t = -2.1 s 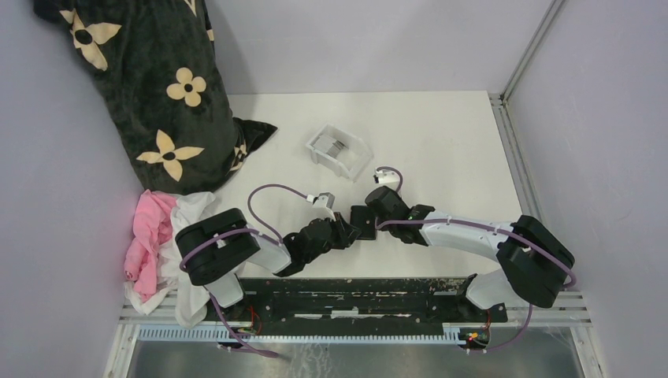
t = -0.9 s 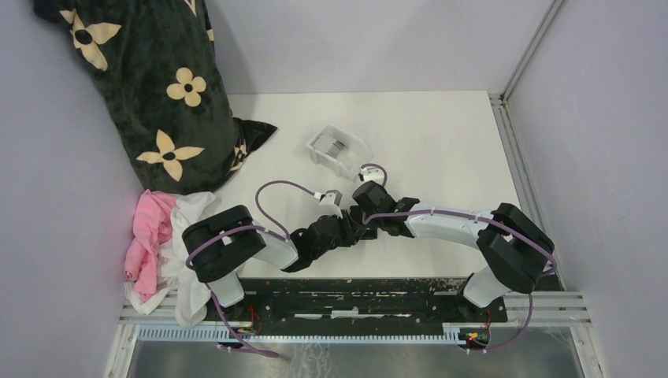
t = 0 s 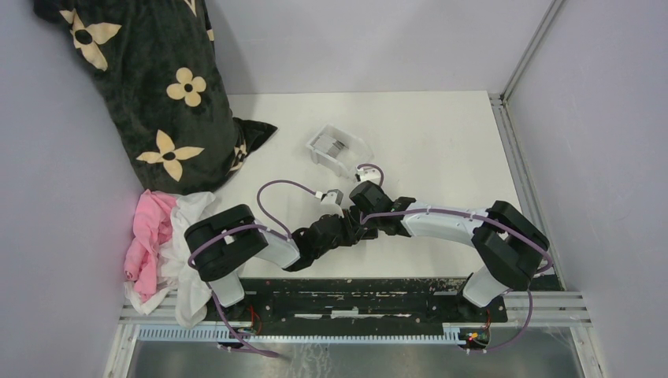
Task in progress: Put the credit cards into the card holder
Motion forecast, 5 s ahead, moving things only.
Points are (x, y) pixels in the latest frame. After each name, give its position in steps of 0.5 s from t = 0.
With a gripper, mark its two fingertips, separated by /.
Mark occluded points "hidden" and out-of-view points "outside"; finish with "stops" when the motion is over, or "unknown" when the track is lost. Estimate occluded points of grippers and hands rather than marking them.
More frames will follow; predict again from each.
black card holder: (363, 222) (363, 222) (363, 222) (363, 222) (363, 222) (367, 224) (372, 225) (373, 226) (375, 227) (378, 228) (380, 229)
robot's right gripper: (367, 216)/(367, 216) (367, 217)/(367, 217) (366, 216)/(366, 216) (366, 217)/(366, 217) (367, 217)/(367, 217) (367, 217)/(367, 217) (371, 221)/(371, 221) (374, 222)/(374, 222) (374, 220)/(379, 221) (379, 224)/(386, 224) (379, 223)/(391, 222)

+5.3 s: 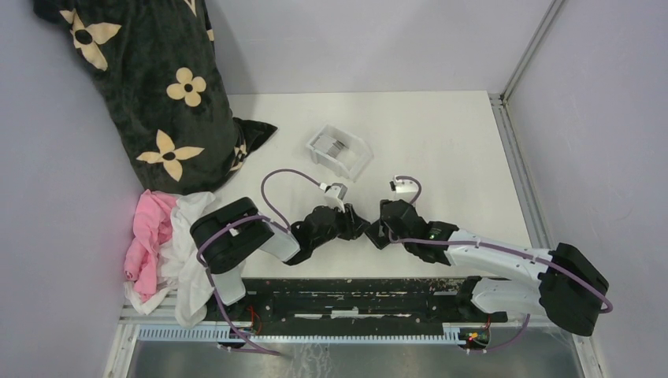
black card holder: (382, 230) (384, 230) (382, 231) (374, 235) (370, 233) stops
robot's left gripper: (364, 222)/(369, 223) (367, 223)/(372, 225) (365, 229)/(368, 230) (361, 240)/(362, 241) (361, 246)/(364, 247) stops
robot's right gripper: (382, 219)/(395, 218) (405, 235)/(410, 236) (403, 239)/(404, 239) (392, 228)/(393, 228) (380, 219)/(387, 219) (375, 218)/(388, 216) (374, 226)/(385, 222) (374, 226)/(384, 222) (375, 224)/(380, 221) stops

